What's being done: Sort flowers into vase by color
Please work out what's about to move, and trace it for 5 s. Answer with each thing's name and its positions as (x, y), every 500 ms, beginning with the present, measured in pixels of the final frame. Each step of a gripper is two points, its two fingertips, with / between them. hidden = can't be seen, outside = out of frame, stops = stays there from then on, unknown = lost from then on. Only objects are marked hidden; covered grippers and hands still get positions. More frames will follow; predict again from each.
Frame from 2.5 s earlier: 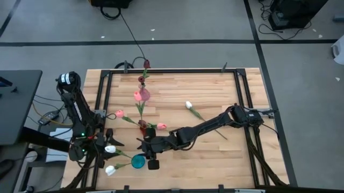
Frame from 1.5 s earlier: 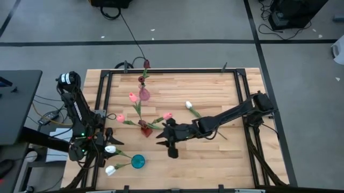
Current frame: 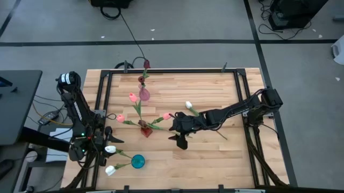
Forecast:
white tulip: (203, 119) (203, 119) (203, 119) (203, 119) (203, 119) (203, 119) (203, 119) (203, 119) (203, 119) (203, 119) (196, 128)
robot's left gripper: (124, 142)/(123, 151) (124, 142)/(123, 151) (123, 141)/(122, 150) (123, 137)/(122, 146) (122, 134)/(122, 142) (122, 132)/(122, 141) (122, 133)/(122, 142) (123, 138)/(121, 147) (123, 141)/(121, 150) stops
robot's right gripper: (169, 138)/(170, 130) (170, 134)/(171, 126) (177, 126)/(178, 119) (182, 120)/(185, 115) (183, 117)/(185, 112) (183, 115)/(185, 111) (182, 115)/(185, 111) (199, 119)/(203, 115) (205, 123)/(208, 119) (205, 123)/(207, 122) (203, 126)/(203, 126)

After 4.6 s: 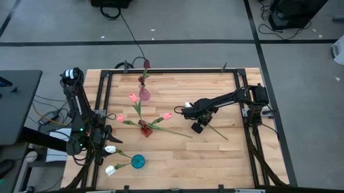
white tulip: (203, 120) (194, 130) (185, 140) (175, 150) (147, 150) (140, 151) (139, 150) (138, 150) (145, 148) (146, 148) (148, 148)
robot's right gripper: (206, 123)/(206, 122) (199, 126)/(199, 126) (181, 145)/(181, 145) (180, 158)/(180, 158) (154, 160)/(154, 160) (138, 157)/(138, 157) (135, 156)/(135, 156) (138, 154)/(138, 154) (144, 156)/(143, 151) (158, 152)/(158, 147) (164, 148)/(163, 143)

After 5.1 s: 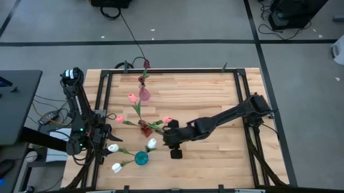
dark red tulip: (160, 129) (160, 129) (160, 129) (160, 128) (162, 126) (166, 118) (163, 110) (164, 105) (161, 95) (154, 82) (148, 70)
pink tulip: (160, 123) (160, 123) (159, 124) (155, 127) (156, 129) (159, 123) stops
robot's left gripper: (123, 141)/(121, 150) (123, 140)/(121, 149) (122, 137)/(122, 146) (122, 137)/(122, 145) (123, 137)/(122, 146) (123, 137)/(122, 146) (121, 139)/(119, 148) (118, 140)/(116, 148) (118, 137)/(117, 146) (120, 134)/(120, 143) (122, 131)/(122, 140)
robot's right gripper: (164, 146)/(164, 141) (175, 131)/(176, 126) (169, 131)/(170, 127) (162, 131)/(163, 127) (168, 129)/(169, 127) (173, 125)/(173, 125) (168, 112)/(168, 112) (171, 110)/(171, 110) (176, 104)/(177, 104) (166, 86)/(166, 86) (149, 80)/(149, 80)

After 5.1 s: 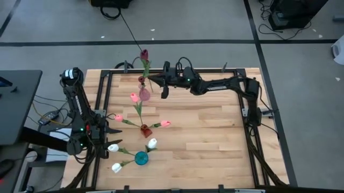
dark red tulip: (146, 68) (148, 68) (153, 56) (156, 49) (145, 44) (135, 50) (132, 58) (133, 60) stops
robot's left gripper: (122, 131)/(122, 140) (122, 131)/(122, 140) (125, 126)/(126, 134) (126, 123)/(128, 131) stops
robot's right gripper: (148, 77)/(148, 77) (148, 77)/(148, 77) (152, 67)/(152, 66) (155, 61)/(155, 61) (147, 56)/(147, 56) (138, 61)/(138, 60) (135, 68)/(135, 67) stops

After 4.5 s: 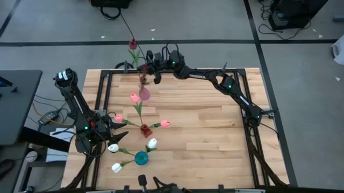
dark red tulip: (135, 58) (135, 61) (134, 67) (137, 75) (136, 79) stops
robot's left gripper: (127, 124)/(128, 132) (127, 124)/(128, 132) (127, 125)/(128, 132) (127, 125)/(128, 133) (127, 125)/(128, 132) (123, 118)/(125, 126) (123, 115)/(125, 122) (125, 116)/(126, 123) (123, 121)/(122, 126) (119, 128)/(117, 133) (119, 135)/(116, 140)
robot's right gripper: (138, 68)/(138, 68) (137, 68)/(137, 68) (137, 73)/(137, 72) (142, 78)/(141, 75) (146, 72)/(144, 69) (157, 60)/(157, 56) (173, 61)/(173, 57) (188, 74)/(189, 71) (193, 84)/(193, 80) (205, 90)/(205, 87) (203, 98)/(203, 94)

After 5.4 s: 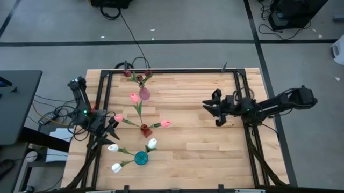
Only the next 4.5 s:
robot's right gripper: (202, 105)/(201, 101) (213, 103)/(212, 98) (220, 113)/(219, 108) (221, 109)/(219, 105) stops

